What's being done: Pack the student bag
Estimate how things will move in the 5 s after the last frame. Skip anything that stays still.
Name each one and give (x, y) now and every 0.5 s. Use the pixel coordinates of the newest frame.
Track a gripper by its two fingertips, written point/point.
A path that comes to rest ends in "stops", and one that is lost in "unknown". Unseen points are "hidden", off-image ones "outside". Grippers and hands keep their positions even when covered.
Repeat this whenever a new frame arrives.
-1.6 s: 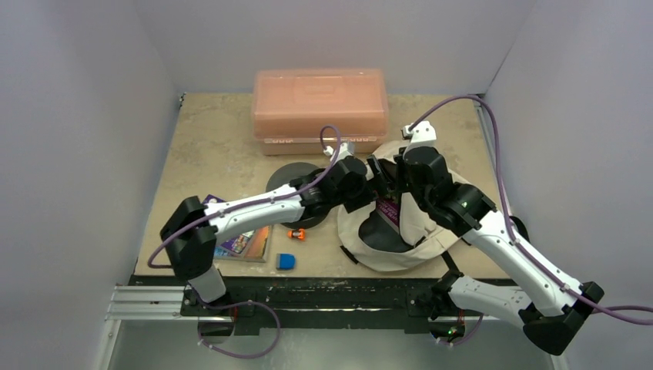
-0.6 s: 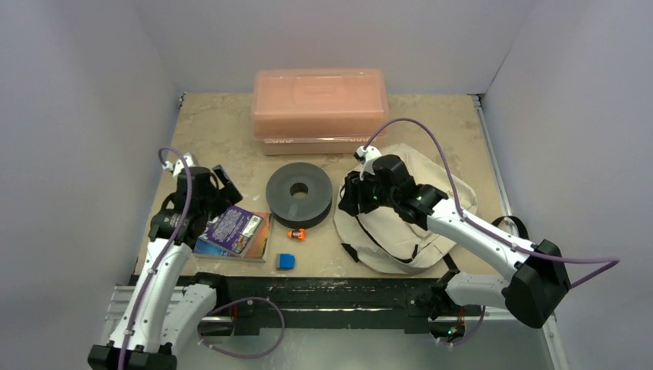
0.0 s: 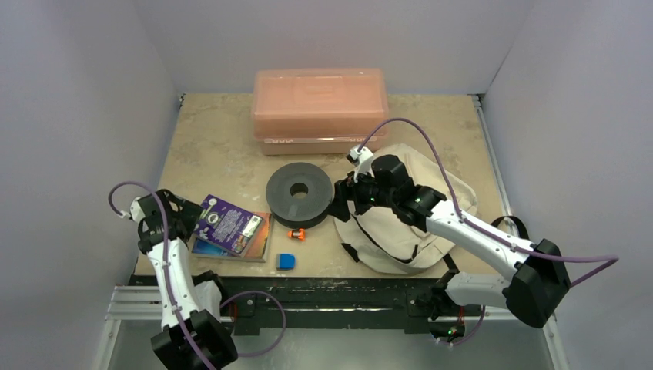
purple and light blue book: (229, 226) (229, 225) (229, 224) (228, 223) (227, 221) (214, 220) (209, 210) (235, 207) (261, 208) (269, 210) (300, 190)
robot's left gripper: (185, 242)/(198, 214) (183, 251)/(192, 222) (187, 245)/(193, 217) (192, 236)/(193, 216) (193, 227)/(193, 225) (175, 222)/(175, 219) (167, 203)/(167, 201) (206, 186)/(207, 184) (231, 188)/(231, 186) (238, 190)/(238, 188) (235, 176)/(248, 159)
robot's right gripper: (328, 211)/(345, 199) (318, 236)/(330, 213) (316, 251)/(326, 223) (315, 249)/(327, 222) (315, 248)/(328, 221) (314, 246)/(328, 220) (316, 231)/(336, 208) (299, 233)/(316, 203) (276, 253)/(287, 222) (281, 223)/(283, 219) (314, 200)/(317, 195)

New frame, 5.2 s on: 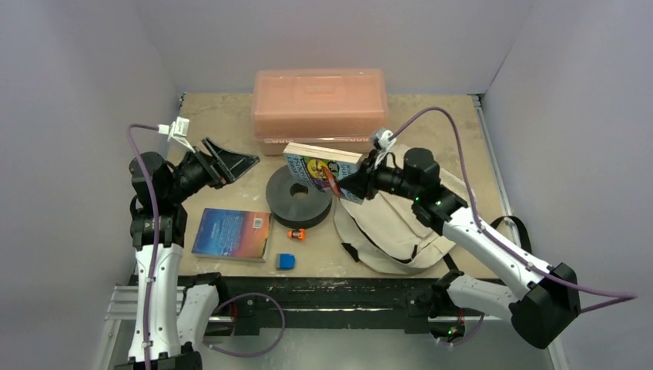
purple and light blue book: (323, 172) (322, 185) (321, 187) (300, 184) (275, 180) (257, 178) (267, 182) (312, 207) (348, 212) (372, 208) (392, 199)
robot's left gripper: (246, 162)/(257, 157) (276, 175)/(283, 182) (297, 193)/(295, 199) (303, 188)/(303, 189) (269, 179)/(272, 180) (254, 185)/(257, 185) (257, 185)/(260, 185) (298, 211)/(300, 210) (339, 220)/(341, 217) (376, 210)/(377, 207) (402, 202)/(404, 199)
robot's right gripper: (338, 183)/(341, 180) (346, 189)/(345, 189) (347, 191)/(345, 190) (344, 187)/(343, 187) (360, 171)/(380, 167) (339, 228)/(357, 211) (370, 203)/(370, 203) (382, 184)/(382, 184) (380, 182)/(380, 182) (380, 179)/(380, 179) (387, 177)/(387, 177)

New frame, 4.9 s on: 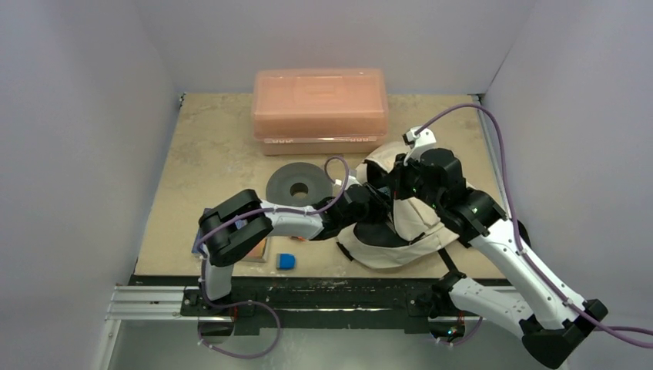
robot's left gripper: (400, 205)/(401, 202) (401, 202)/(407, 195) (377, 214)/(394, 198) (381, 212)/(393, 201) (391, 203)/(404, 192) (362, 208)/(388, 199) (298, 209)/(325, 210) (228, 211)/(258, 201) (204, 208)/(234, 192) (191, 213)/(223, 198) (193, 213)/(225, 199)
robot's right gripper: (385, 178)/(385, 178) (387, 178)/(387, 178) (387, 180)/(387, 180) (385, 182)/(385, 182) (387, 179)/(387, 179) (387, 180)/(387, 180) (378, 186)/(378, 186) (329, 220)/(348, 208) (273, 243)/(288, 215) (245, 260)/(253, 230) (244, 262)/(251, 235)

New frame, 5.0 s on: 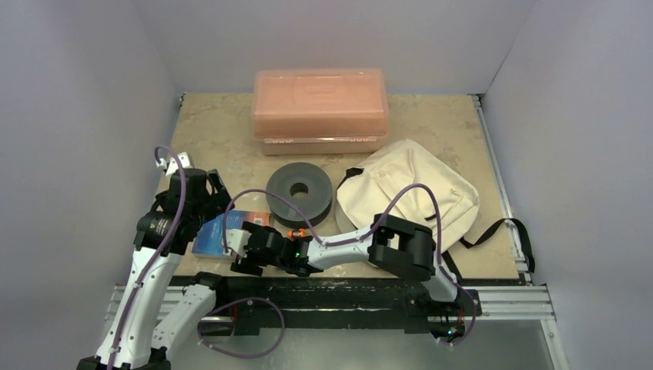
blue and orange book: (233, 235) (233, 235) (231, 233) (231, 227) (231, 219) (230, 220) (230, 220) (228, 219) (224, 228) (229, 210) (249, 178)
robot's left gripper: (194, 213)/(226, 199) (193, 217)/(223, 201) (193, 223)/(221, 204) (206, 238)/(229, 214) (229, 252)/(243, 226) (231, 240)/(239, 219) (236, 238)/(240, 223) (236, 231)/(237, 229) (221, 226)/(222, 224) (224, 203)/(225, 201) (242, 177)/(244, 177)
robot's right gripper: (244, 261)/(251, 236) (248, 259)/(257, 235) (248, 255)/(252, 243) (248, 235)/(248, 235) (250, 231)/(250, 231) (250, 232)/(250, 232) (250, 233)/(250, 233) (248, 238)/(251, 231) (251, 232)/(263, 211) (271, 194)/(289, 178) (289, 173)/(303, 165)

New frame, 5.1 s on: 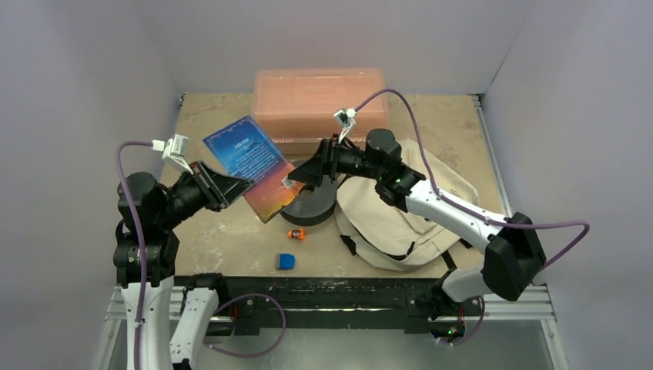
blue and orange book: (254, 169) (270, 177) (289, 175) (314, 173) (326, 169) (321, 166) (325, 168) (302, 176) (259, 173) (241, 180) (272, 193)
robot's left gripper: (251, 179)/(252, 178) (266, 183)/(267, 183) (256, 187)/(267, 187) (240, 192)/(256, 186) (295, 183)/(314, 202) (320, 175)/(338, 200) (323, 178)/(327, 183) (295, 180)/(301, 184) (245, 179)/(252, 181) (222, 185)/(230, 186) (257, 198)/(264, 199)
robot's right gripper: (290, 176)/(300, 170) (297, 190)/(298, 189) (303, 186)/(304, 186) (334, 185)/(339, 184) (337, 167)/(341, 171) (336, 165)/(340, 170) (340, 165)/(343, 170) (363, 153)/(389, 156) (327, 218)/(349, 195) (356, 216)/(362, 210) (375, 186)/(375, 186)

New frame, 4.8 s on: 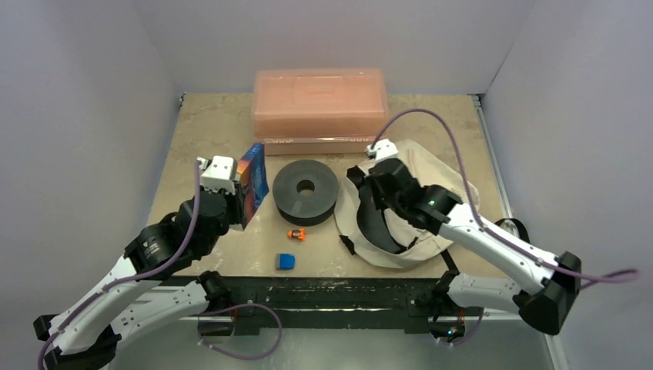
blue and orange book: (249, 186) (318, 206) (338, 193) (362, 195) (380, 201) hidden hidden hidden hidden hidden hidden
robot's left gripper: (238, 191)/(244, 192) (299, 205)/(303, 204) (321, 189)/(323, 185) (349, 196)/(351, 192) (378, 197)/(381, 193) (394, 184)/(397, 180) (379, 207)/(394, 189) (374, 209)/(392, 195) (337, 211)/(355, 212) (326, 197)/(342, 209) (360, 213)/(370, 225)
robot's right gripper: (374, 191)/(374, 191) (375, 184)/(375, 184) (376, 181)/(376, 181) (372, 179)/(372, 179) (371, 180)/(371, 180) (372, 179)/(372, 179) (377, 177)/(377, 177) (378, 177)/(378, 177) (385, 183)/(385, 183) (350, 212)/(374, 205) (392, 224)/(406, 230)

